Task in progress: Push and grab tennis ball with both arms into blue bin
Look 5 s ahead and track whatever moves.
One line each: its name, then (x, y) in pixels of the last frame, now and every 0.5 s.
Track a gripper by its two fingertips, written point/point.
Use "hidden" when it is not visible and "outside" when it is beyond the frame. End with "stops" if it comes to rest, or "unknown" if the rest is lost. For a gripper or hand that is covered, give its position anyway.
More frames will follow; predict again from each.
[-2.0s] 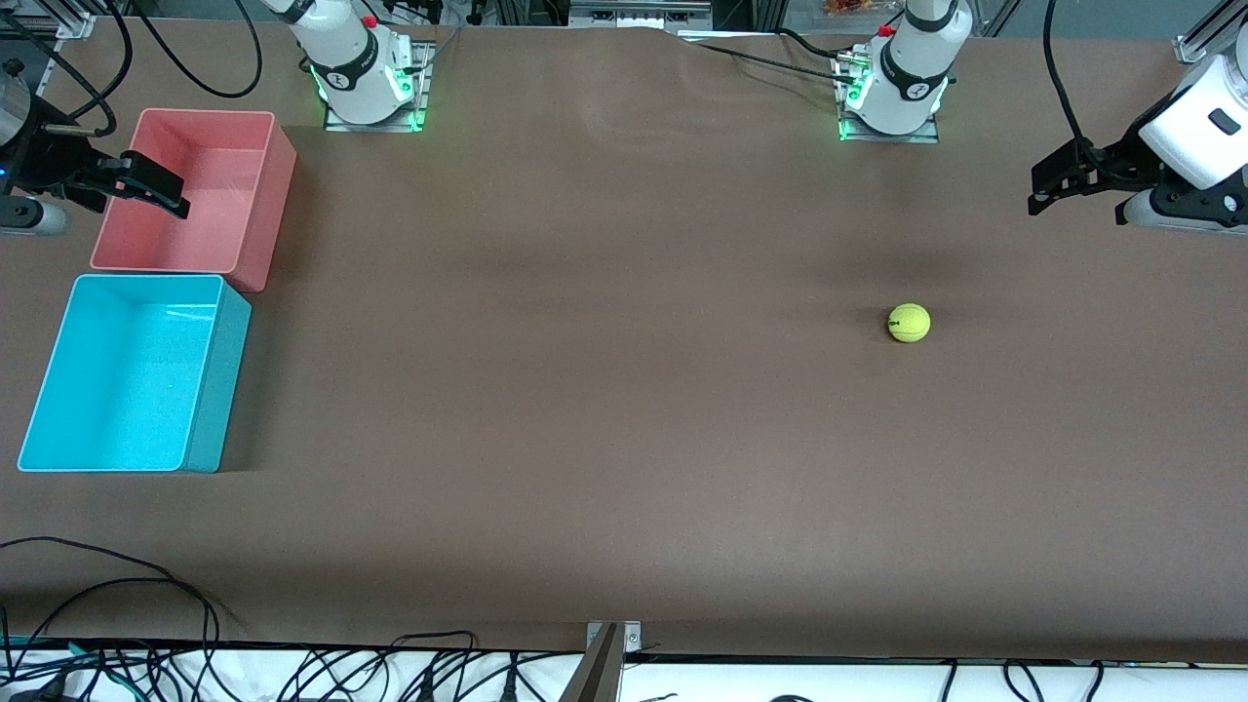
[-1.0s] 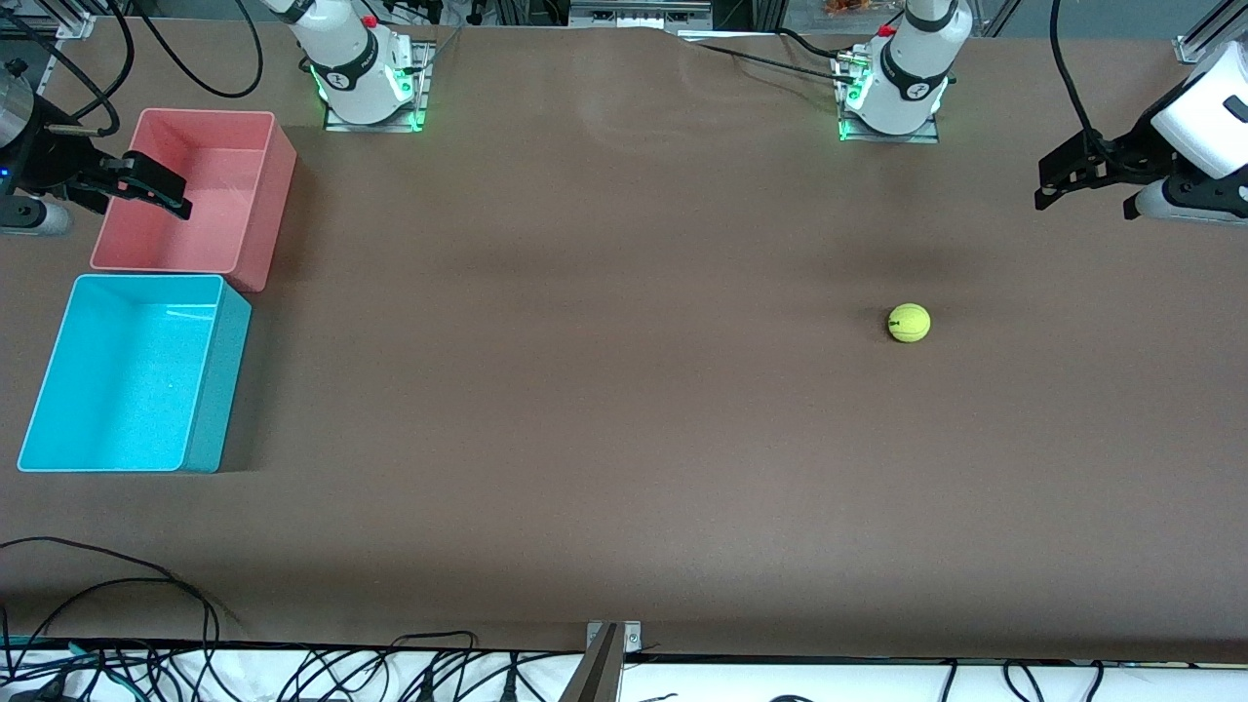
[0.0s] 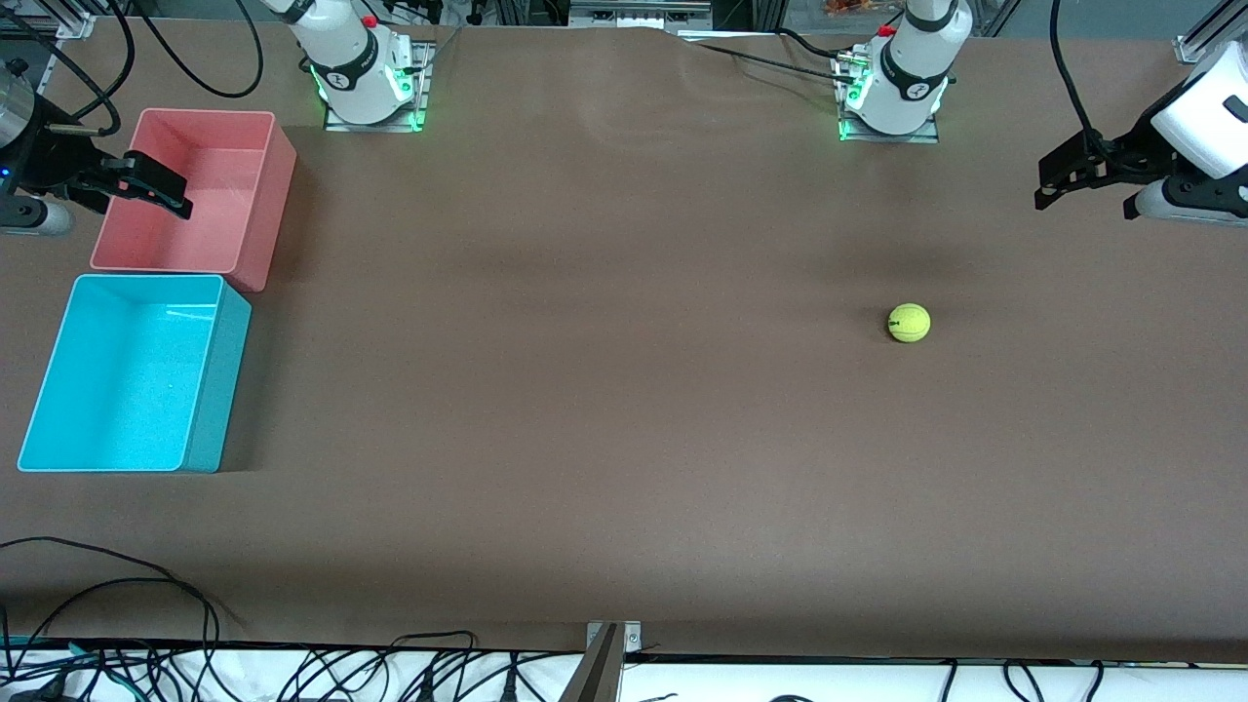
right gripper: (1037, 207)/(1127, 216) (1037, 207)/(1127, 216) (1033, 213)/(1121, 223) (1036, 218)/(1124, 227) (1028, 245)/(1112, 253) (999, 282)/(1075, 288) (968, 298)/(1036, 306) (954, 298)/(1010, 312) (973, 296)/(1022, 324) (965, 293)/(1012, 329) (956, 293)/(992, 342)

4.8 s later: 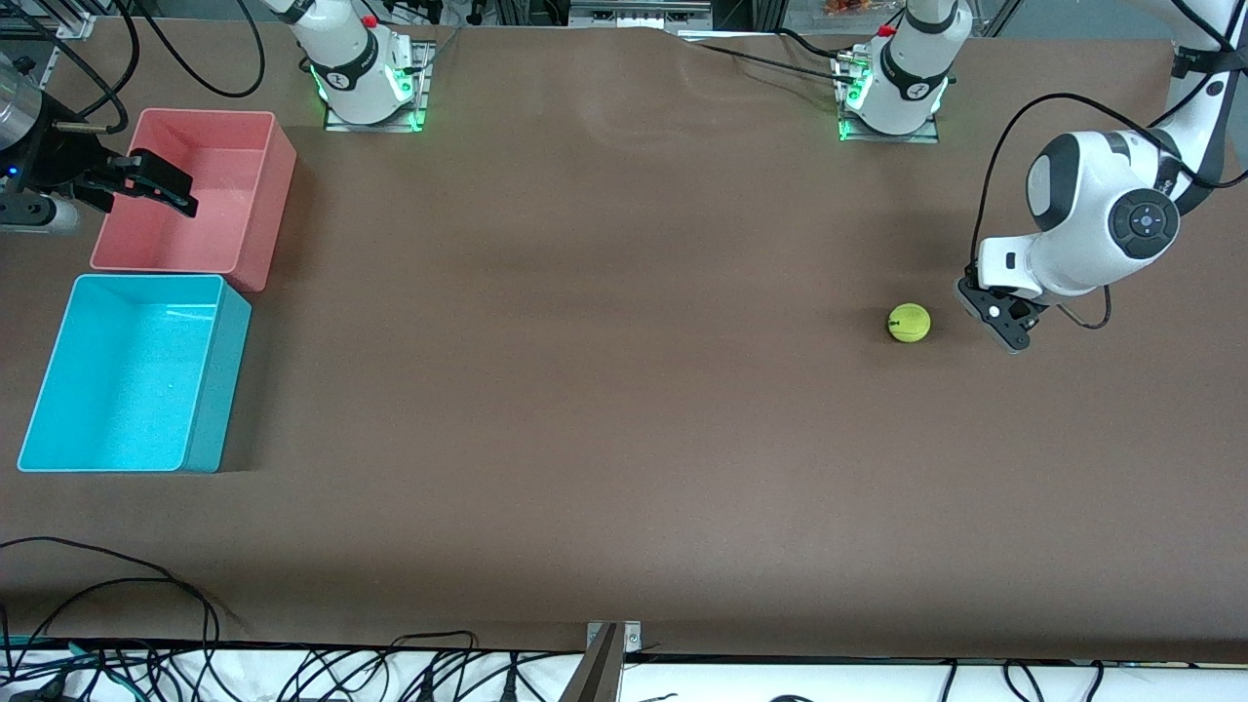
yellow tennis ball: (909, 322) (909, 322) (909, 322) (895, 320) (772, 278) (656, 235) (559, 202) (481, 177) (433, 162) (427, 162) (437, 168)
left gripper: (195, 215)/(109, 211) (195, 215)/(109, 211) (195, 215)/(109, 211) (195, 215)/(109, 211) (195, 215)/(109, 211) (195, 215)/(109, 211) (218, 175)/(140, 202) (267, 145)/(212, 197) (341, 136)/(318, 194) (388, 140)/(380, 195) (411, 150)/(399, 203)
right gripper: (961, 291)/(1000, 335) (948, 296)/(979, 353) (944, 296)/(971, 353) (917, 296)/(942, 353) (837, 304)/(869, 353) (846, 308)/(879, 356) (871, 307)/(908, 354) (887, 302)/(925, 351) (903, 300)/(941, 349) (912, 302)/(952, 349) (947, 306)/(988, 347)

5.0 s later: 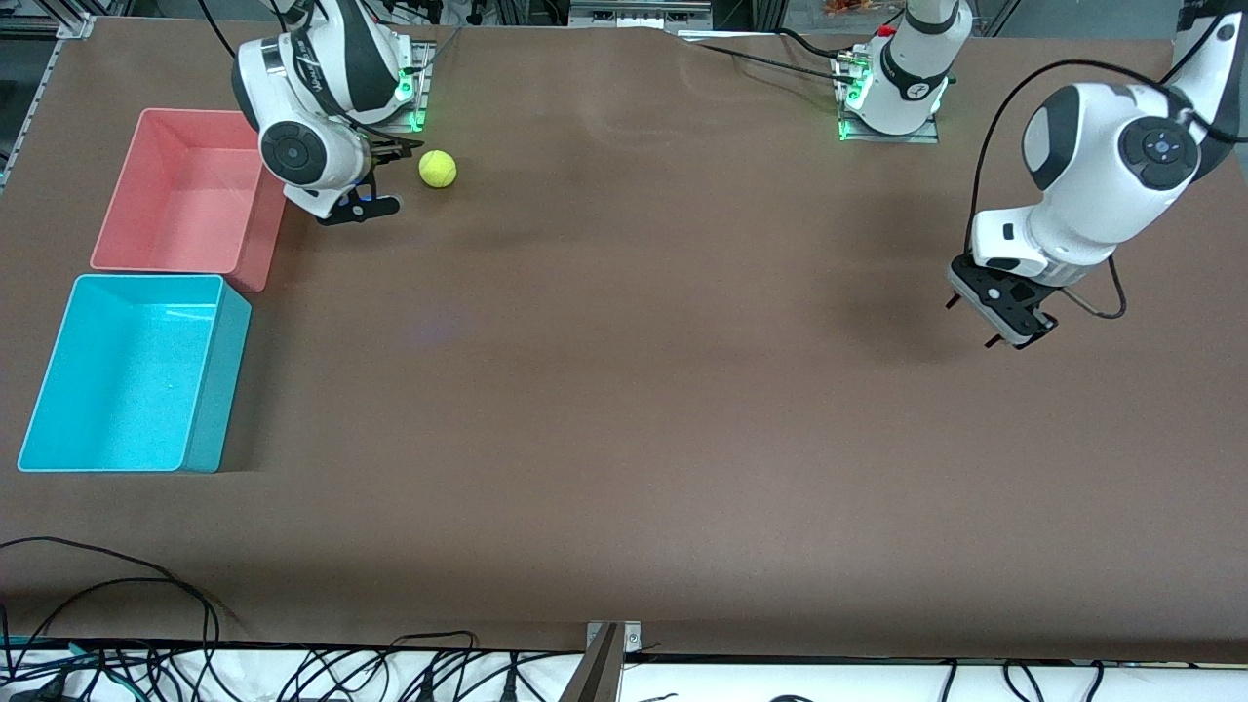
yellow tennis ball: (437, 168) (441, 170) (442, 171) (443, 172) (445, 175) (428, 193) (360, 234) (235, 268) (176, 295) (181, 306) (191, 320)
left gripper: (411, 150)/(400, 203) (441, 152)/(429, 199) (453, 153)/(436, 195) (460, 156)/(439, 192) (462, 160)/(438, 193) (444, 178)/(423, 212) (377, 214)/(361, 254) (249, 245)/(234, 291) (185, 273)/(173, 317) (192, 288)/(175, 326) (194, 289)/(167, 335)
right gripper: (948, 306)/(989, 347) (992, 294)/(1059, 341) (1017, 256)/(1098, 289) (1035, 217)/(1124, 239) (1036, 193)/(1124, 208) (1032, 189)/(1118, 203) (1033, 188)/(1120, 202) (1033, 186)/(1120, 199) (1038, 179)/(1125, 191) (1052, 174)/(1141, 186) (1055, 174)/(1145, 185)

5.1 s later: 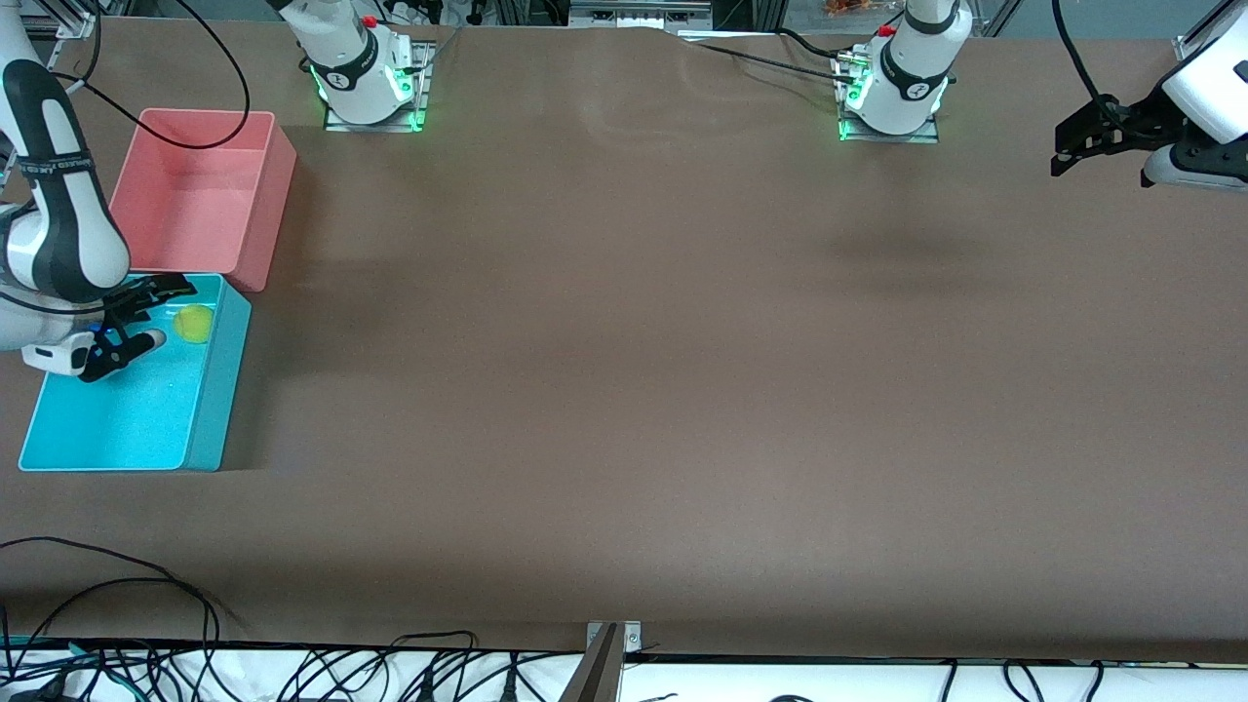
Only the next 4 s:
left gripper: (193, 289)/(164, 337) (152, 275)/(109, 335) (145, 267)/(101, 317) (197, 256)/(154, 303) (227, 252)/(170, 283) (182, 239)/(100, 242) (175, 215)/(94, 213) stops

